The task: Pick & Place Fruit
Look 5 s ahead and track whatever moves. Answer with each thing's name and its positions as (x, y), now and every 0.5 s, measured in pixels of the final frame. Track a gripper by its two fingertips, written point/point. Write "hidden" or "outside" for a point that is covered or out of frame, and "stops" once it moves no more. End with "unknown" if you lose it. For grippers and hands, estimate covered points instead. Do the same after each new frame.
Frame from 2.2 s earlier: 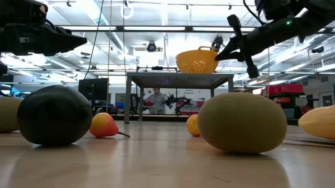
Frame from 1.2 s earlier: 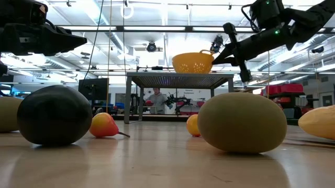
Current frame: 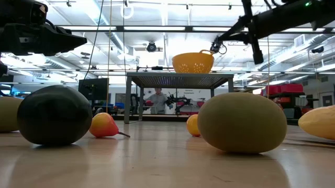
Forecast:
robot's right gripper: (218, 39)/(218, 39) (218, 28)/(218, 28) (218, 2)/(218, 2) outside outside outside (268, 0)/(263, 7) (269, 7)/(255, 26) (271, 7)/(252, 29) (261, 3)/(243, 24) (254, 30)/(233, 45)

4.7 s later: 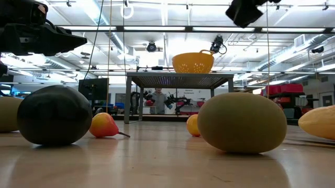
robot's right gripper: (254, 6)/(236, 26) (255, 58)/(232, 69) (251, 82)/(228, 88) (244, 94)/(222, 97) (252, 121)/(227, 119) (252, 133)/(226, 129) (254, 133)/(231, 130) (255, 136)/(234, 133) (252, 135)/(235, 133) stops

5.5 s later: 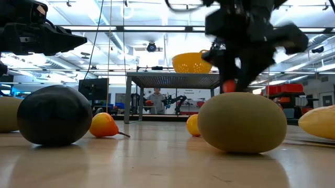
small red pear: (231, 89) (200, 42) (192, 26) (198, 41) (202, 52) hidden hidden hidden hidden hidden hidden
robot's right gripper: (233, 96)/(222, 96) (195, 39)/(192, 41) (186, 24)/(187, 26) (195, 43)/(197, 46) (198, 53)/(200, 56) (197, 49)/(199, 53) (202, 14)/(202, 20) outside/(216, 5) outside/(211, 9) (220, 5)/(207, 23) (212, 45)/(201, 61)

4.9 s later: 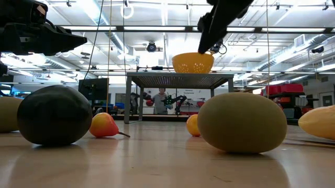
red-orange pear: hidden hidden hidden hidden hidden hidden hidden hidden hidden (202, 79) (194, 42)
yellow-orange pear: (197, 125) (197, 125) (197, 125) (187, 125) (177, 124) (180, 124) (181, 124) (178, 124) (181, 124) (183, 124) (177, 124)
robot's right gripper: (212, 36)/(201, 54) (223, 85)/(206, 91) (228, 120)/(214, 117) (214, 123)/(204, 121) (225, 139)/(213, 133) (221, 137)/(210, 132) (223, 137)/(213, 134) (221, 137)/(214, 134) (220, 135)/(213, 133) (199, 83)/(196, 87) (189, 39)/(189, 46)

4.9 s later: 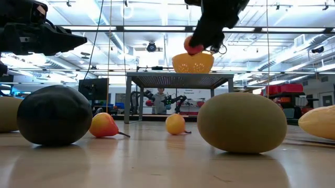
red-orange pear: (194, 45) (192, 30) (195, 36) (199, 42) hidden hidden hidden hidden hidden hidden hidden
robot's right gripper: (191, 47)/(190, 54) (189, 30)/(190, 37) (187, 31)/(190, 36) (193, 41)/(197, 45) (194, 53)/(199, 56) (194, 54)/(199, 58) (195, 52)/(201, 56) (194, 28)/(198, 35) (195, 12)/(197, 22) (195, 4)/(198, 20) (195, 2)/(198, 21)

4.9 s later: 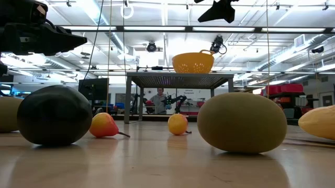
robot's right gripper: (195, 2)/(199, 21) (192, 8)/(195, 27) (193, 9)/(196, 28) (196, 12)/(198, 30) (192, 22)/(194, 39) (191, 24)/(189, 42) (187, 26)/(184, 43) (192, 52)/(183, 64) (181, 85)/(170, 92) (181, 107)/(168, 110) (182, 130)/(168, 126)

